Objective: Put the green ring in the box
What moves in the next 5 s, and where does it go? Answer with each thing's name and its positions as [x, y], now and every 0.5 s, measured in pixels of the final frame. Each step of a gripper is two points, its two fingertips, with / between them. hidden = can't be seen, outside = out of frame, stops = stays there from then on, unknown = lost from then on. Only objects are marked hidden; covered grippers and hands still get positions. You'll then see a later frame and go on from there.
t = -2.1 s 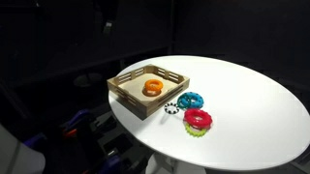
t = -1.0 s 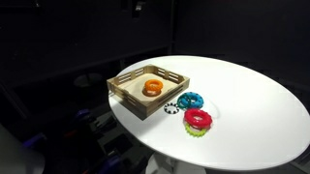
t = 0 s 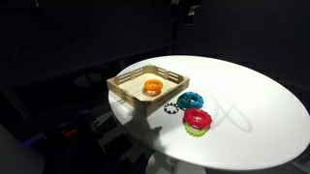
gripper: [187, 25]/[174, 21] [187, 26]/[174, 21] [196, 41]/[183, 37] [199, 70]/[186, 63] [197, 86]/[185, 77] [194, 89]/[183, 80] [194, 93]/[186, 84] [192, 96]/[187, 87] [189, 99]/[186, 91] [189, 102]/[186, 95] [190, 101]/[189, 97]

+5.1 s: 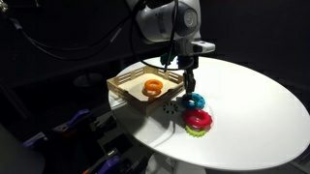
dark green ring: [190, 101] [190, 99] [186, 87] [178, 72] [169, 68] [161, 72] [156, 75] [155, 78] [155, 80] [153, 82] [153, 84]
gripper: [190, 100]/[189, 98] [190, 98]/[190, 97] [186, 85]/[186, 84] [178, 67]/[178, 66] [168, 64]/[168, 63] [161, 69]/[160, 68] [155, 73]/[155, 72] [155, 75]/[155, 74] [155, 77]/[155, 76] stops

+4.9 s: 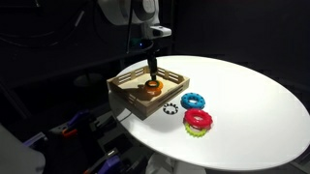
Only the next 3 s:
gripper: [154, 80]/[153, 76] [160, 76]/[157, 70] [167, 69]/[160, 63] [167, 63]/[158, 57] [168, 52]/[155, 47] [167, 32]/[153, 28] [168, 19]/[153, 16]

